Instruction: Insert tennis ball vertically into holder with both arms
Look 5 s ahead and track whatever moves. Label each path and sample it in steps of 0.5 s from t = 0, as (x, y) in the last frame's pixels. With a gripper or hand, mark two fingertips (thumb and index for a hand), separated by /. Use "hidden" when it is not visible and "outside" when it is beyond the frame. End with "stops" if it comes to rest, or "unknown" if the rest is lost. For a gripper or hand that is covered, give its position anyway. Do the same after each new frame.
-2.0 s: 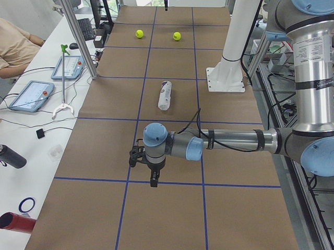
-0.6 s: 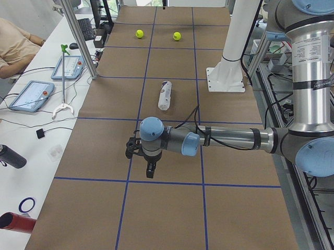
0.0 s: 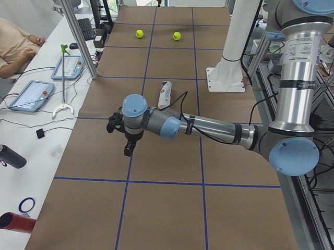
robot's left gripper: (127, 150)/(135, 134) (115, 134)/(127, 121) (120, 98)/(134, 91) (134, 76)/(148, 72) (147, 70)/(160, 68) (149, 76)/(162, 76) (158, 78)/(171, 79) (162, 80)/(174, 81) (162, 83)/(174, 84) (161, 85)/(173, 87) (161, 86)/(172, 87)

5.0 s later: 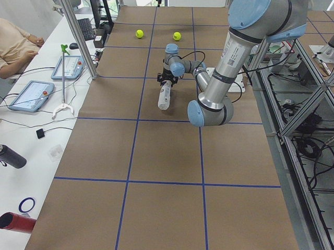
clear tennis ball can: (165, 95) (165, 85) (164, 74) (161, 61) (158, 53) (154, 55) (152, 60) (152, 65) (153, 64) stops
robot's left gripper: (161, 86)/(172, 87) (162, 79)/(172, 81) (161, 59)/(171, 61) (158, 42)/(168, 42) (151, 37)/(161, 34) (146, 42)/(156, 39) (145, 52)/(155, 49) (147, 54)/(156, 51) stops
robot's right gripper: (159, 7)/(157, 2) (159, 7)/(157, 2) (159, 7)/(157, 2) (159, 7)/(157, 2) (158, 7)/(157, 2) (159, 7)/(157, 2) (158, 7)/(157, 2) (158, 8)/(156, 3) (156, 8)/(156, 4) (158, 14)/(158, 10) (161, 22)/(162, 18)

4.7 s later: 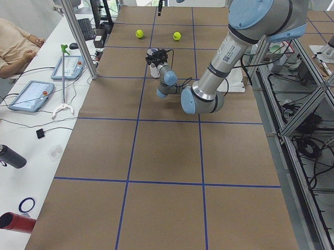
yellow tennis ball: (177, 36) (177, 36) (177, 36) (177, 36) (177, 36) (177, 36) (177, 35) (172, 34) (161, 31) (151, 30) (152, 38)
robot's right gripper: (160, 17)/(160, 14) (164, 27)/(165, 22) (173, 32)/(173, 27) (176, 36)/(176, 31) (176, 38)/(176, 32) (176, 39)/(176, 34) (176, 38)/(176, 35) (166, 34)/(167, 31) (154, 28)/(157, 25) (148, 31)/(152, 28) (149, 40)/(153, 37)

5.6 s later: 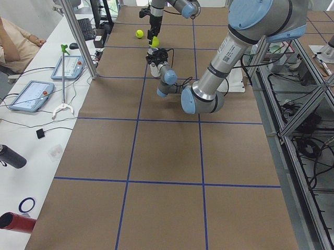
yellow tennis ball: (154, 42) (155, 55) (155, 68) (156, 72) stops
robot's right gripper: (150, 44)/(154, 40) (150, 44)/(155, 39) (147, 38)/(153, 33) (143, 30)/(149, 26) (142, 25)/(147, 21) (141, 22)/(145, 18) (140, 19)/(144, 15) (142, 19)/(144, 14) (142, 22)/(143, 17) (139, 27)/(138, 23) (138, 30)/(138, 26)

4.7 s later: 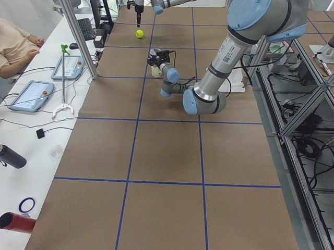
yellow tennis ball: (139, 34) (139, 34) (139, 34) (139, 34) (138, 33) (140, 31) (146, 36) (153, 40) (158, 46) (158, 56) (158, 65)
robot's right gripper: (138, 29)/(138, 24) (138, 31)/(138, 26) (139, 35)/(139, 30) (140, 36)/(140, 32) (138, 36)/(139, 33) (139, 33)/(140, 31) (148, 38)/(150, 35) (154, 44)/(158, 41) stops

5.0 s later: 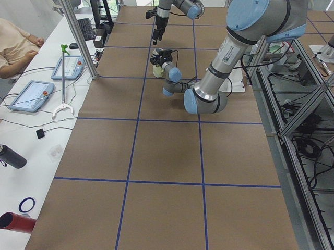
hand on the left: (34, 50)/(39, 52) (34, 50)/(39, 52) (34, 50)/(39, 53) (34, 51)/(39, 53) (34, 51)/(39, 53) (33, 50)/(38, 52) (33, 50)/(37, 52) (32, 50)/(36, 52) (32, 49)/(36, 52) (30, 46)/(35, 50) (26, 42)/(34, 47)
hand on the right: (42, 38)/(44, 42) (42, 38)/(44, 42) (42, 37)/(44, 42) (42, 37)/(44, 42) (41, 36)/(43, 42) (42, 37)/(44, 42) (42, 38)/(44, 42) (42, 38)/(44, 42) (43, 38)/(44, 42) (41, 39)/(41, 43) (39, 41)/(37, 45)
robot's left gripper: (153, 56)/(164, 54) (152, 55)/(163, 53) (152, 53)/(163, 50) (152, 47)/(164, 44) (148, 45)/(160, 43) (137, 54)/(149, 52) (123, 73)/(135, 71) (113, 104)/(125, 98) (101, 133)/(114, 126) (93, 155)/(108, 147) (85, 166)/(97, 153)
robot's right gripper: (154, 44)/(159, 40) (151, 36)/(155, 32) (144, 21)/(147, 17) (140, 15)/(142, 10) (139, 10)/(140, 5) (147, 3)/outside (158, 2)/outside (160, 3)/outside stops

